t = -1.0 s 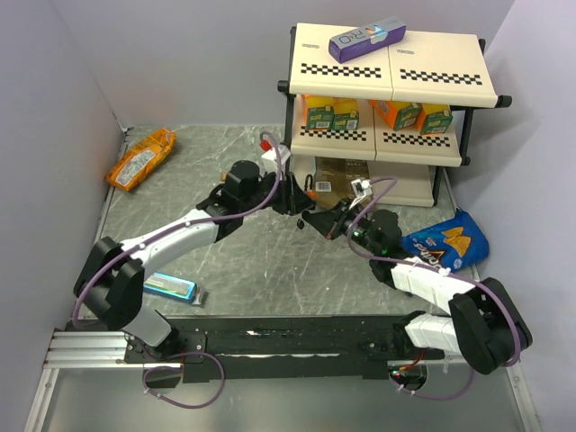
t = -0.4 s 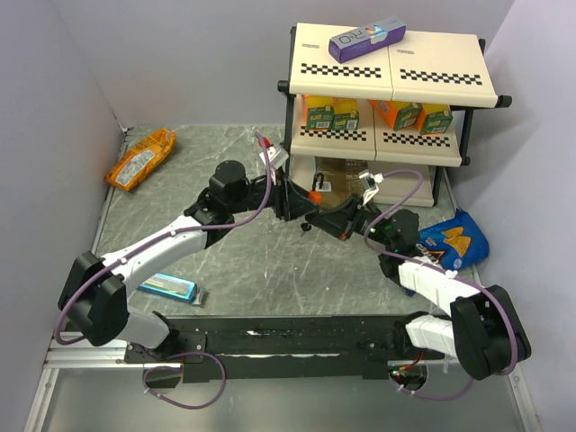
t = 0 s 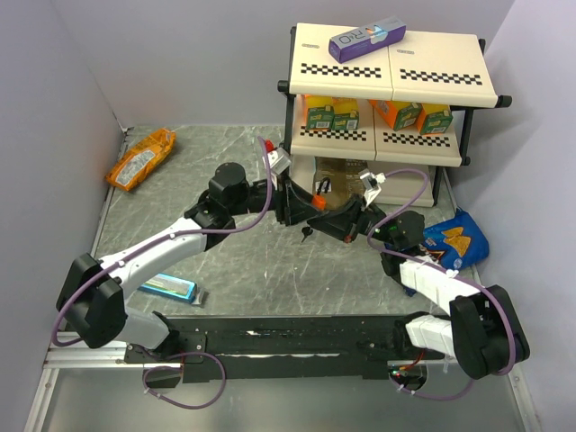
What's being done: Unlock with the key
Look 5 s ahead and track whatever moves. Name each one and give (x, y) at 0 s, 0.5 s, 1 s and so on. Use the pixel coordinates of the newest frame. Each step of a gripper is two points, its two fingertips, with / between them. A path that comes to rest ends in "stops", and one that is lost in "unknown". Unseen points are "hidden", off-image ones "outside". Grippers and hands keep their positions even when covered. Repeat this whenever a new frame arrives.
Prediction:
orange padlock: (320, 196) (317, 202) (314, 212) (313, 227) (313, 233) (311, 231) (311, 233) stops
black-headed keys: (309, 229) (309, 231) (307, 236) (305, 249) (302, 259) (300, 257) (300, 258) (303, 259) (305, 262) stops
robot's left gripper: (319, 204)/(323, 214) (318, 207)/(324, 216) (309, 222)/(316, 228) (310, 235)/(314, 241) (310, 239)/(312, 246) (307, 235)/(312, 242) (309, 238)/(313, 246) (312, 241)/(314, 248) stops
robot's right gripper: (311, 220)/(311, 220) (315, 222)/(316, 221) (318, 218)/(323, 213) (319, 224)/(326, 214) (320, 226)/(327, 217) (313, 221)/(322, 217) (303, 217)/(313, 215) (295, 215)/(302, 212) (287, 212)/(294, 209) (285, 209)/(291, 205) (305, 198)/(317, 193)

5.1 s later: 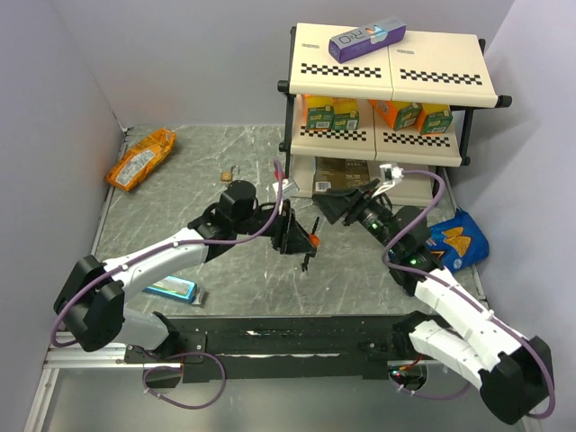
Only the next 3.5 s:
orange padlock: (313, 236) hidden hidden hidden hidden hidden hidden (226, 204)
black-headed keys: (306, 262) (263, 217) (230, 245) (224, 242) (225, 231) (226, 225) stops
robot's left gripper: (311, 241)/(316, 248) (263, 205)/(274, 207) (222, 229)/(235, 230) (222, 229)/(235, 229) (222, 211)/(234, 212) (219, 205)/(245, 210) (209, 181)/(239, 184) (175, 171)/(208, 170)
robot's right gripper: (313, 194)/(326, 189) (332, 195)/(349, 193) (338, 198)/(357, 195) (340, 198)/(359, 195) (344, 200)/(364, 196) (346, 202)/(367, 198) (348, 203)/(371, 200) (352, 206)/(375, 203)

